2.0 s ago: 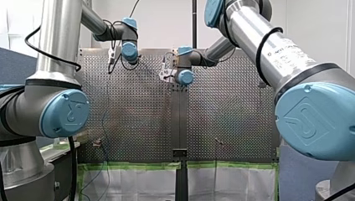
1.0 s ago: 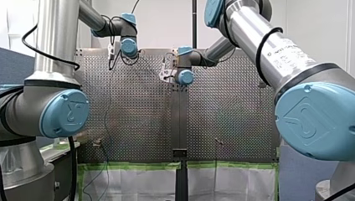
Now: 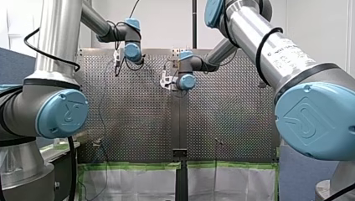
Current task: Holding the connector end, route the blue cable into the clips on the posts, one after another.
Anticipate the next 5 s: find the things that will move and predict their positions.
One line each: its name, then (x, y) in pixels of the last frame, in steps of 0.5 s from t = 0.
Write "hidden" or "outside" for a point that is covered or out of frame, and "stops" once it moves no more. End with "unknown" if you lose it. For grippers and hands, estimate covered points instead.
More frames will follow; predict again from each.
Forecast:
blue cable: (103, 98) (102, 95) (101, 92) (100, 88) (101, 84) (103, 81) (105, 77) (107, 73) (110, 69) (113, 66) (118, 68)
robot's left gripper: (141, 59) (147, 68) (151, 77) (154, 83) (156, 92) (162, 97) (165, 108) (168, 115) (171, 121) (173, 129) (175, 137)
robot's right gripper: (172, 86) (173, 92) (174, 96) (175, 102) (179, 108) (182, 113) (181, 116) (185, 122) (186, 127) (190, 137) (196, 145)

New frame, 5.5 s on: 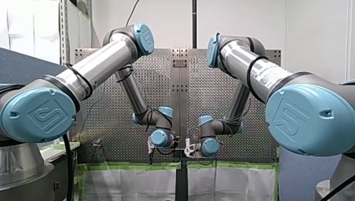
blue cable: (123, 69) (128, 76) (132, 82) (136, 89) (140, 91) (143, 94) (146, 97) (146, 97) (147, 98) stops
robot's left gripper: (176, 142) (178, 144) (181, 149) (183, 161) (192, 158) (193, 158) (195, 156) (194, 154) (194, 157) (199, 155) (200, 155)
robot's right gripper: (200, 154) (207, 157) (213, 159) (219, 165) (225, 158) (233, 156) (241, 152) (238, 150) (237, 149) (239, 150) (240, 143)

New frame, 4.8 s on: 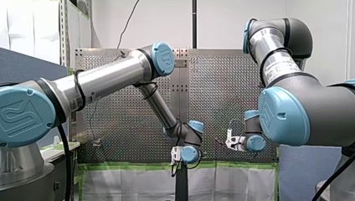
blue cable: (149, 98) (149, 98) (150, 99) (151, 100) (152, 100) (152, 100) (152, 100) (153, 101) stops
robot's left gripper: (199, 155) (200, 156) (203, 150) (204, 147) (205, 147) (203, 147) stops
robot's right gripper: (240, 145) (240, 143) (244, 141) (246, 138) (247, 137) (247, 136) (247, 136) (248, 138) (249, 135) stops

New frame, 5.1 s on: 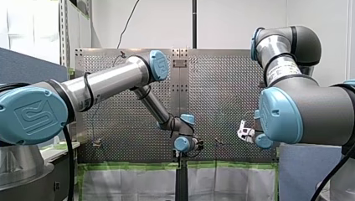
robot's left gripper: (202, 144) (198, 142) (194, 142) (193, 141) (188, 140) (187, 140) (190, 141) (198, 145) (207, 151) (220, 149) (229, 146)
robot's right gripper: (251, 134) (253, 132) (256, 139) (260, 140) (261, 139) (261, 137) (259, 138) (256, 140) stops

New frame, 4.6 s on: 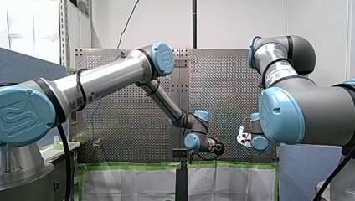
robot's left gripper: (224, 149) (228, 145) (226, 141) (222, 141) (221, 142) (219, 143) (218, 144) (218, 144) (221, 146) (225, 134) (213, 123)

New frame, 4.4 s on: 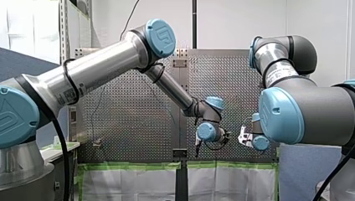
robot's left gripper: (228, 138) (215, 124) (208, 122) (205, 116) (200, 109) (194, 99) (183, 91) (171, 88) (164, 96) stops

